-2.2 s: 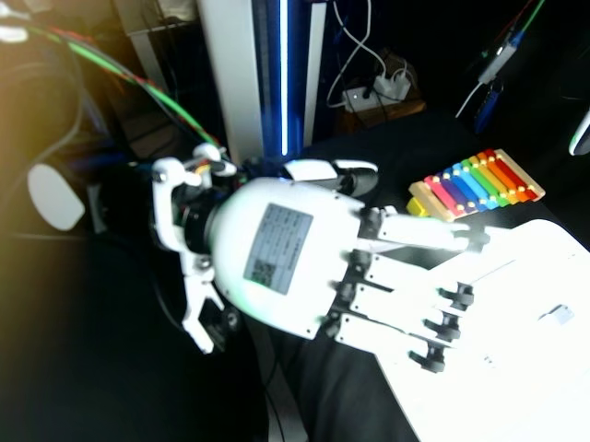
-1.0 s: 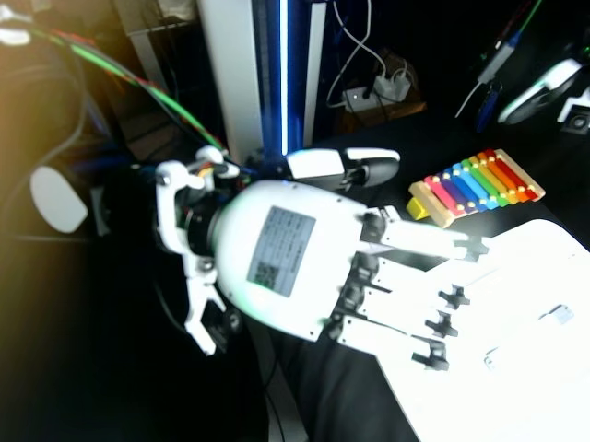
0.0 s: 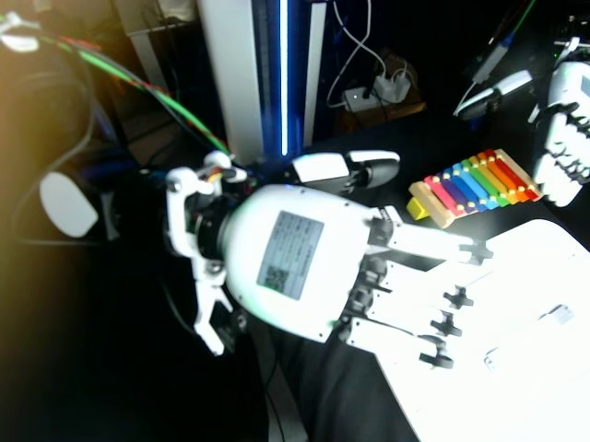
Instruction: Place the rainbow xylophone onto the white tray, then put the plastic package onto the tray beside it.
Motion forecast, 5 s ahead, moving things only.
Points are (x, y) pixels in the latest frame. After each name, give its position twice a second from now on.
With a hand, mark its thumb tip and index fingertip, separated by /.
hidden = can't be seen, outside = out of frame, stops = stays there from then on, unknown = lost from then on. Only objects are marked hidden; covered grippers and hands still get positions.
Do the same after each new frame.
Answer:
rainbow xylophone: (477, 188) (477, 188) (477, 188) (477, 188) (477, 188) (476, 188) (476, 187) (475, 185) (475, 184) (479, 179) (484, 174)
left robot hand: (399, 163)/(519, 257) (395, 167)/(517, 265) (390, 160)/(516, 269) (387, 157)/(518, 267) (387, 154)/(519, 264) (388, 153)/(521, 258) (388, 154)/(521, 253) (388, 157)/(522, 253) (389, 160)/(522, 252) (389, 164)/(520, 257) (390, 167)/(518, 261)
right robot hand: (455, 115)/(538, 188) (448, 122)/(503, 208) (441, 120)/(482, 210) (435, 119)/(470, 210) (436, 130)/(470, 220) (431, 138)/(462, 228) (430, 147)/(457, 231) (436, 161)/(454, 232) (435, 162)/(448, 228) (439, 157)/(450, 222) (442, 151)/(453, 215)

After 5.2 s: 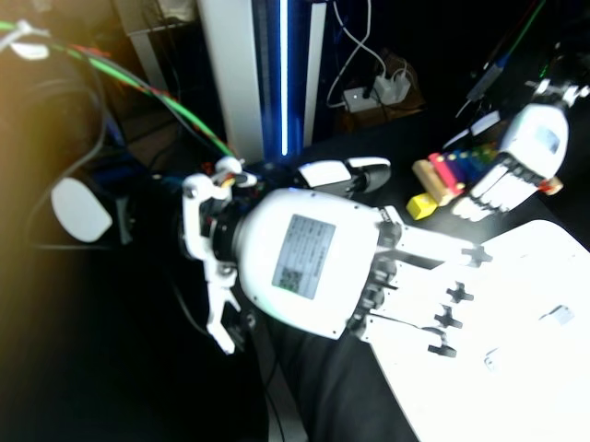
rainbow xylophone: (486, 172) (530, 171) (561, 212) (579, 267) (584, 297) (569, 308) (561, 310) (552, 314) (548, 314) stops
left robot hand: (390, 168)/(517, 262) (394, 171)/(521, 259) (395, 176)/(523, 260) (398, 178)/(525, 262) (423, 160)/(577, 217) (419, 163)/(565, 220) (421, 157)/(568, 208) (422, 153)/(570, 200) (418, 141)/(570, 185) (397, 133)/(545, 172) (358, 137)/(490, 178)
right robot hand: (443, 149)/(454, 213) (484, 152)/(520, 220) (503, 193)/(552, 273) (490, 245)/(578, 345) (512, 265)/(588, 371) (512, 275)/(588, 379) (510, 278)/(582, 381) (509, 280)/(584, 387) (513, 268)/(588, 378) (521, 243)/(588, 347) (526, 207)/(588, 302)

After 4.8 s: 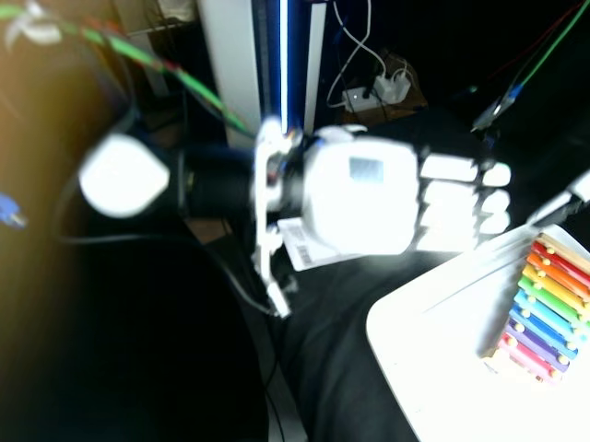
left robot hand: (371, 135)/(510, 175) (339, 140)/(459, 183) (329, 153)/(436, 202) (318, 167)/(413, 222) (311, 179)/(396, 237) (308, 188)/(387, 246) (307, 200)/(379, 256) (307, 211)/(374, 262) (311, 216)/(371, 263) (316, 219)/(367, 262) (318, 219)/(358, 259)
right robot hand: (528, 224)/(588, 322) (522, 182)/(588, 272) (530, 171)/(588, 259) (537, 160)/(588, 247) (539, 153)/(588, 239) (533, 152)/(588, 238) (528, 153)/(588, 238) (526, 155)/(588, 240) (521, 155)/(588, 239) (516, 154)/(588, 239) (514, 155)/(588, 239)

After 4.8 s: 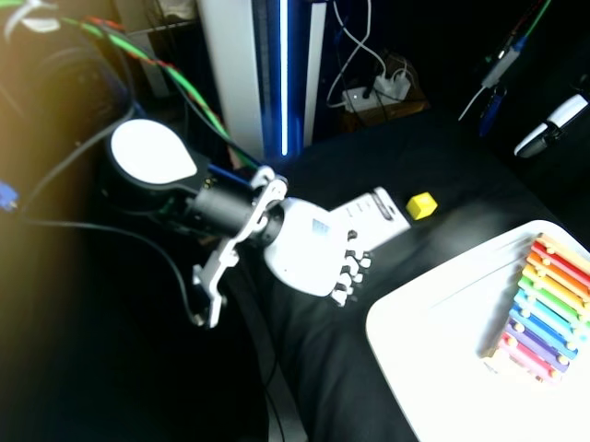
white plastic package: (343, 235) (335, 232) (338, 231) (345, 236) (356, 239) (376, 245) (412, 252) hidden (470, 299) (470, 306) (471, 314)
left robot hand: (318, 220)/(363, 261) (318, 218)/(350, 257) (320, 216)/(354, 256) (327, 216)/(361, 263) (337, 216)/(373, 268) (357, 218)/(397, 273) (396, 221)/(439, 280) (440, 236)/(479, 299) (461, 259)/(493, 322) (461, 275)/(489, 340) (457, 283)/(488, 351)
right robot hand: (515, 155)/(588, 239) (513, 157)/(588, 239) (511, 158)/(588, 239) (507, 159)/(588, 236) (505, 159)/(588, 233) stops

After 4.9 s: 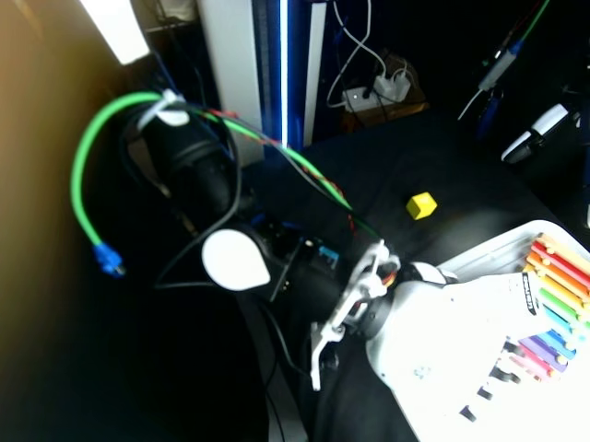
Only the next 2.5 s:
white plastic package: (470, 314) (472, 314) (476, 327) stops
left robot hand: (458, 283)/(487, 349) (451, 285)/(493, 358) (430, 288)/(518, 408) (437, 220)/(558, 322) (437, 153)/(588, 225) (410, 92)/(588, 83)
right robot hand: (502, 160)/(588, 229) (501, 160)/(588, 227) (501, 162)/(586, 227) (509, 156)/(588, 226) (517, 139)/(588, 217) (530, 81)/(588, 175)

